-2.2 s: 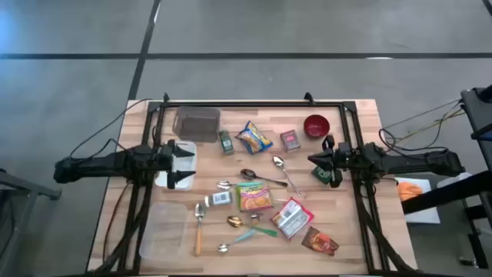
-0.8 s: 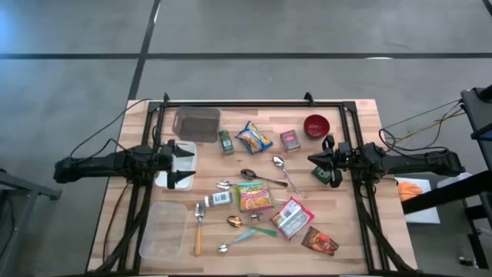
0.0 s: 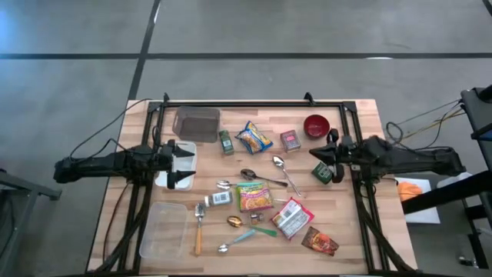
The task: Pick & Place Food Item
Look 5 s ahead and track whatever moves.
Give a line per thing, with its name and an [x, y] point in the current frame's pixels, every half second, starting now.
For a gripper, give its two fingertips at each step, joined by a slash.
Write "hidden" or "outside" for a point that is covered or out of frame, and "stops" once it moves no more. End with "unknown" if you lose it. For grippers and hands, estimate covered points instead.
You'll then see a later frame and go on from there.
robot's left gripper: [195, 156]/[196, 173] [195, 153]/[196, 172] [196, 154]/[195, 155] [195, 152]/[194, 148] [197, 153]/[196, 153] [199, 144]/[200, 150] [201, 145]/[202, 151] [201, 145]/[202, 151] [201, 145]/[202, 151] [201, 146]/[202, 153] [202, 150]/[202, 157]
robot's right gripper: [308, 151]/[308, 151] [316, 153]/[316, 153] [311, 149]/[311, 149] [310, 148]/[310, 148] [309, 150]/[309, 150] [307, 158]/[307, 158] [303, 162]/[303, 162] [299, 170]/[303, 164] [313, 168]/[319, 161] [317, 178]/[324, 171] [318, 177]/[325, 170]

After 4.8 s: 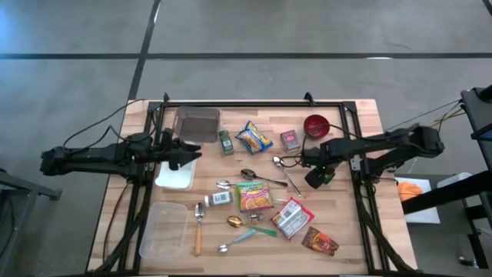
dark green tin: [323, 173] [323, 173] [323, 173] [323, 173] [324, 173] [324, 173] [324, 174] [318, 173] [302, 162] [283, 145] [264, 128]
robot's left gripper: [202, 149]/[202, 155] [202, 150]/[202, 157] [202, 150]/[202, 157] [202, 150]/[202, 157] [202, 150]/[202, 157] [202, 150]/[202, 157] [202, 150]/[202, 156] [202, 151]/[202, 156] [199, 133]/[202, 139] [221, 126]/[230, 136] [243, 122]/[253, 141]
robot's right gripper: [318, 177]/[325, 170] [316, 177]/[323, 171] [317, 182]/[325, 174] [315, 184]/[327, 173] [315, 179]/[326, 166] [315, 177]/[325, 164] [314, 179]/[323, 168] [311, 175]/[320, 168] [291, 149]/[300, 152] [272, 118]/[274, 125] [260, 112]/[261, 119]

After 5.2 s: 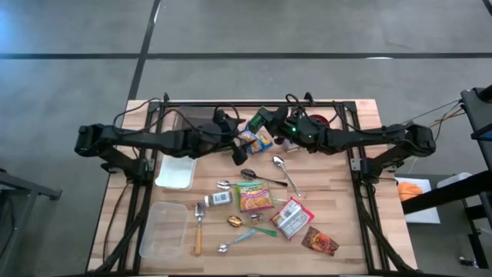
dark green tin: [257, 122] [254, 125] [254, 124] [253, 120] [248, 120] [214, 126] hidden hidden [171, 154] stops
robot's left gripper: [246, 121]/[256, 140] [249, 119]/[260, 137] [252, 120]/[262, 137] [253, 122]/[257, 128] [248, 122]/[251, 127] [210, 128]/[214, 132] [177, 149]/[180, 154] [170, 158]/[174, 162] [170, 154]/[174, 157] [169, 154]/[175, 156] [166, 156]/[173, 158]
robot's right gripper: [258, 113]/[259, 120] [255, 114]/[257, 122] [254, 115]/[256, 122] [254, 114]/[256, 120] [253, 113]/[255, 123] [250, 120]/[256, 124] [249, 129]/[255, 128] [248, 136]/[254, 134] [248, 141]/[253, 138] stops

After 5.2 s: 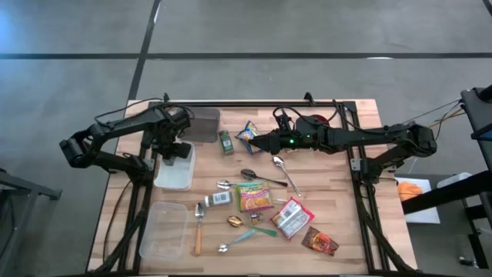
robot's left gripper: [165, 156]/[174, 158] [163, 156]/[175, 159] [161, 152]/[175, 157] [171, 137]/[185, 142] [171, 137]/[184, 142] [170, 136]/[184, 142] [170, 136]/[183, 142] [170, 136]/[183, 142] [170, 137]/[183, 142] [170, 136]/[183, 142] [179, 136]/[189, 144]
robot's right gripper: [248, 142]/[253, 139] [248, 144]/[253, 140] [249, 147]/[256, 142] [258, 149]/[267, 134] [249, 157]/[254, 139] [249, 159]/[252, 142] [250, 152]/[252, 138] [252, 144]/[253, 141] [252, 151]/[252, 151] [254, 149]/[254, 149] [256, 150]/[256, 149]

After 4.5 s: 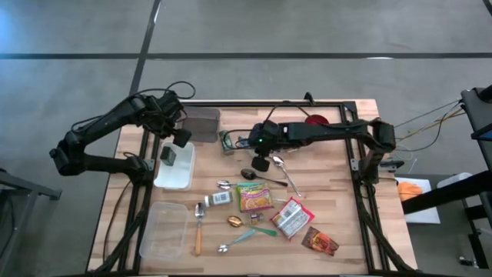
blue snack bag: [253, 142] [255, 148] [255, 149] [251, 154] [247, 159] [245, 163] [243, 166] [240, 167] [234, 153] [218, 137] [191, 122]
robot's left gripper: [170, 136]/[183, 142] [179, 136]/[189, 144] [218, 134]/[221, 148] [230, 140]/[231, 160] [240, 147]/[238, 167] [246, 155]/[240, 175] [244, 164]/[240, 174] [241, 165]/[238, 172] [234, 161]/[233, 166] [209, 119]/[214, 121] [185, 114]/[190, 114]
robot's right gripper: [254, 149]/[254, 149] [256, 150]/[256, 149] [259, 149]/[259, 149] [256, 157]/[256, 156] [252, 157]/[252, 157] [248, 160]/[248, 160] [245, 159]/[245, 159] [246, 163]/[246, 161] [246, 164]/[246, 150] [259, 141]/[264, 128] [257, 151]/[262, 137]

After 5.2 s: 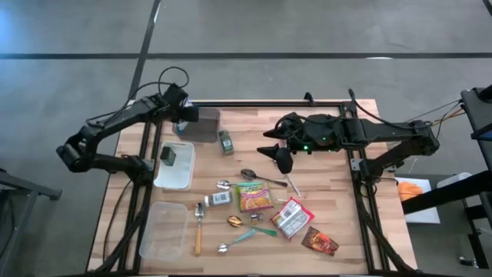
robot's left gripper: [181, 116]/[186, 116] [179, 117]/[185, 117] [179, 120]/[185, 119] [179, 122]/[185, 121] [181, 124]/[187, 123] [178, 125]/[190, 124] [179, 124]/[194, 122] [177, 109]/[193, 109] [194, 112]/[207, 113] [196, 117]/[207, 119] [195, 112]/[207, 114]
robot's right gripper: [257, 150]/[263, 136] [258, 150]/[264, 136] [258, 150]/[263, 137] [258, 151]/[264, 137] [259, 152]/[264, 138] [259, 152]/[264, 138] [259, 151]/[266, 138] [262, 148]/[271, 137] [269, 139]/[281, 133] [274, 132]/[287, 127] [286, 128]/[299, 122]

